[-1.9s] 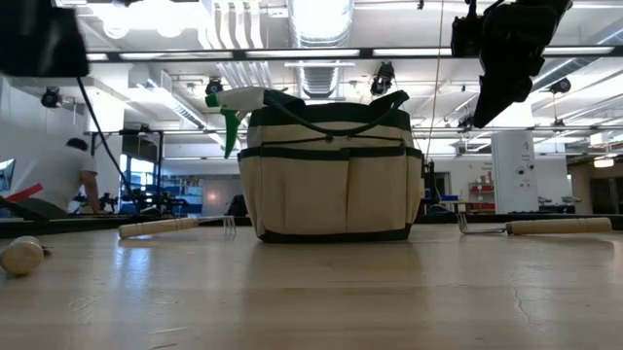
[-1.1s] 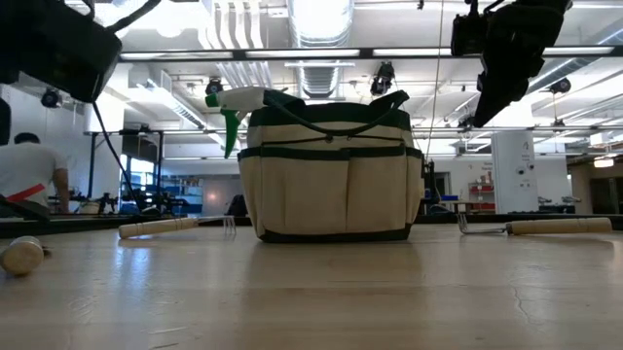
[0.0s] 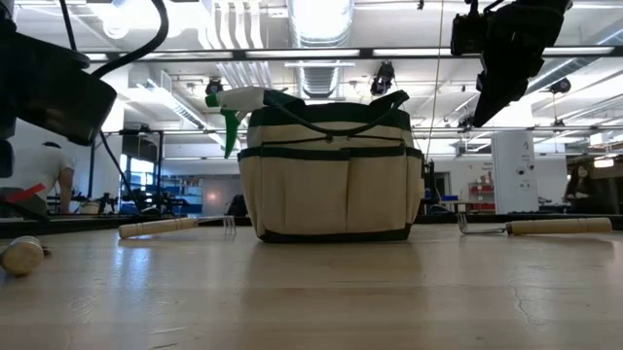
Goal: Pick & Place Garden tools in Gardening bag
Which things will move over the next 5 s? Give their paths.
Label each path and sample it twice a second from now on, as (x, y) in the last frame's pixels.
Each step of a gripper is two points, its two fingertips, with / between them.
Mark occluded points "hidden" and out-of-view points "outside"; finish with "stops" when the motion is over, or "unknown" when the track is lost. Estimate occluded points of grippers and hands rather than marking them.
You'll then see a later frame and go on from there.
dark green pruning shears: hidden (5, 169) (37, 107) (166, 55) (264, 20) (273, 15) (280, 12) (280, 14) stops
robot's left gripper: outside outside (75, 98)/(71, 95) outside outside outside outside stops
robot's right gripper: (478, 120)/(476, 125) (478, 120)/(476, 125) (476, 119)/(475, 125) (471, 116)/(469, 122) (435, 86)/(431, 93) outside outside outside outside outside outside

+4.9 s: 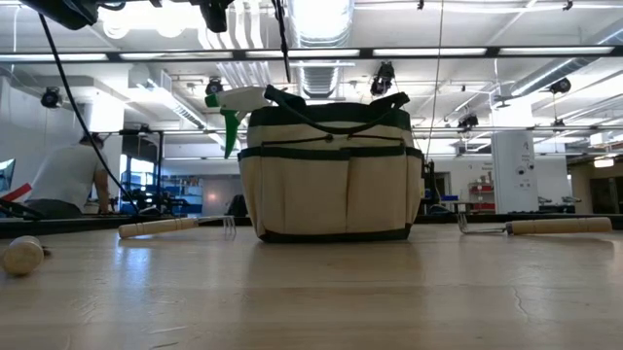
dark green pruning shears: (279, 17) (282, 14) (282, 14) (286, 14) (349, 9) (415, 40) (429, 63) (418, 73) (412, 87) (417, 92) (421, 102)
robot's right gripper: outside outside outside outside outside outside (419, 28)/(419, 29) (408, 37)/(408, 38) (401, 53)/(401, 53) (408, 57)/(408, 58) (412, 66)/(412, 66)

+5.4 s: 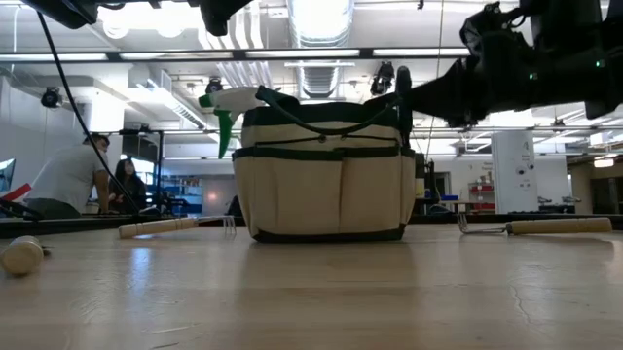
dark green pruning shears: (404, 131) (404, 138) (404, 145) (404, 152) (405, 152) (406, 154) stops
robot's right gripper: (393, 100)/(393, 100) (387, 120)/(387, 120) (387, 131)/(387, 132) (384, 136)/(385, 137) (382, 129)/(384, 132) (387, 132)/(389, 135) (402, 138)/(404, 141) (412, 135)/(413, 138) (437, 125)/(437, 129) (469, 140)/(469, 144) (512, 163)/(515, 168)

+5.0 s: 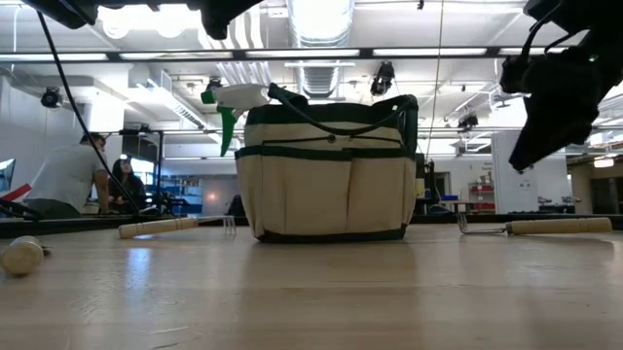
wooden-handled hand rake: (535, 226) (535, 226) (535, 226) (535, 226) (534, 225) (552, 214) (550, 178) (520, 103) (490, 28) (476, 51) (462, 75)
robot's right gripper: (512, 163)/(515, 168) (529, 200)/(532, 199) (530, 210)/(531, 209) (524, 219)/(524, 218) (521, 242)/(521, 238) (532, 237)/(532, 236) (530, 191)/(530, 191) (498, 117)/(499, 118) (475, 28)/(476, 31) (471, 37)/(473, 39) (453, 86)/(457, 88)

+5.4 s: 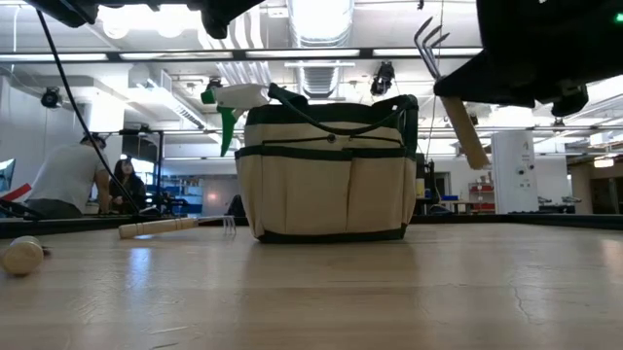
wooden-handled hand rake: (451, 93) (447, 93) (444, 89) (444, 88) (443, 90) (443, 90) (443, 90) (443, 87) (461, 72) (492, 50) (523, 29)
beige and green gardening bag: (327, 169) (327, 169) (327, 169) (327, 169) (327, 169) (328, 169) (329, 168) (333, 165) (339, 162) (346, 159) (353, 157)
white and green spray bottle: (247, 154) (247, 154) (247, 154) (247, 154) (247, 154) (249, 153) (254, 150) (267, 142) (286, 134) (308, 126) (329, 119)
robot's left gripper: outside (273, 18)/(277, 2) (231, 95)/(237, 93) (233, 151)/(237, 151) (239, 171)/(242, 172) (259, 187)/(261, 188) (272, 202)/(273, 200) (271, 201)/(269, 195) (273, 187)/(266, 175) (284, 159)/(274, 142) (257, 152)/(250, 140)
robot's right gripper: (441, 91)/(444, 92) (434, 88)/(438, 90) (434, 84)/(438, 85) (433, 86)/(438, 87) (433, 87)/(437, 88) (433, 87)/(437, 88) (433, 87)/(437, 88) (433, 87)/(437, 88) (441, 60)/(444, 61) (479, 14)/(481, 16) (510, 25)/(511, 30)

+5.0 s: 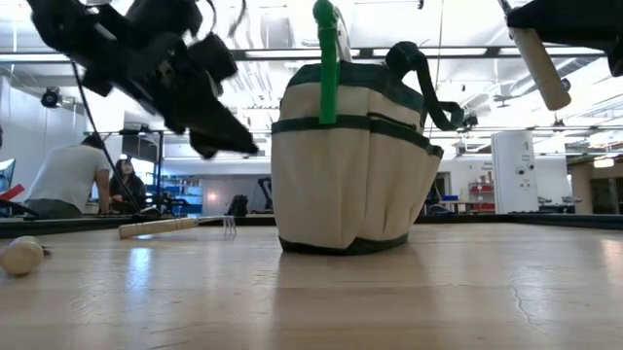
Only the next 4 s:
wooden-handled hand rake: (523, 29) (503, 40) (507, 2) (483, 8) (458, 15) (433, 21) (409, 64) (395, 82) (394, 97)
robot's left gripper: (257, 152)/(250, 140) (240, 47)/(238, 34) (244, 49)/(242, 35) outside outside outside (272, 1)/outside stops
robot's right gripper: (510, 25)/(511, 30) (492, 35)/(493, 39) outside outside outside (420, 16)/(421, 21) (398, 65)/(400, 67) (385, 76)/(387, 78) (383, 91)/(385, 93)

